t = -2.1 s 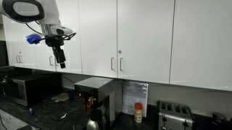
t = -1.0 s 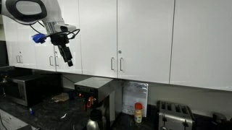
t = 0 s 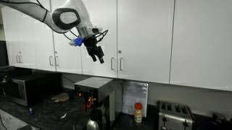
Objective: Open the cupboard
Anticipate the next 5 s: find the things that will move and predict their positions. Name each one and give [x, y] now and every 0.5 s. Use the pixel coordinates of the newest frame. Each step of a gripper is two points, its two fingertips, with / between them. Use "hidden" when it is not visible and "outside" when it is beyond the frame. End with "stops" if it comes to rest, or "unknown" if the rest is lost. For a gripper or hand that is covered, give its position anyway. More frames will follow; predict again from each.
gripper: [103, 63]/[96, 61] [107, 63]/[100, 62] [108, 63]/[100, 62] [108, 62]/[101, 61] [110, 62]/[103, 61] [115, 63]/[107, 62] [120, 64]/[113, 63] [123, 64]/[115, 63] [125, 62]/[117, 63] [123, 62]/[116, 64] [121, 61]/[114, 64]

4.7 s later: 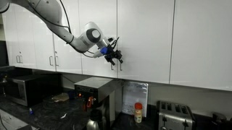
gripper: [122, 62]/[115, 65] [122, 60]/[115, 64] [123, 60]/[117, 64] [123, 59]/[118, 63] [123, 60]/[119, 62] [123, 61]/[119, 63] [124, 62]/[120, 64] [126, 62]/[122, 64] stops

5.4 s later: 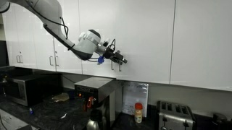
gripper: [126, 62]/[121, 64] [125, 63]/[121, 64] [125, 63]/[120, 64] [124, 65]/[119, 65] [123, 66]/[119, 65] [123, 67]/[119, 65] [124, 68]/[118, 66] [124, 69]/[118, 66] [123, 71]/[118, 67] [123, 72]/[118, 67] [122, 74]/[118, 67]

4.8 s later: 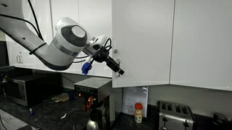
white cupboard door with metal handle: [142, 43] [144, 44] [149, 46] [154, 47] [161, 49] [169, 52] [175, 52] [178, 52] stops
gripper: [122, 73]/[118, 67] [124, 73]/[123, 65] [120, 61]/[123, 53] [120, 62]/[122, 53] [121, 59]/[124, 50] [107, 74]/[110, 64] [93, 75]/[96, 67] [83, 72]/[82, 64] [80, 72]/[76, 65] stops

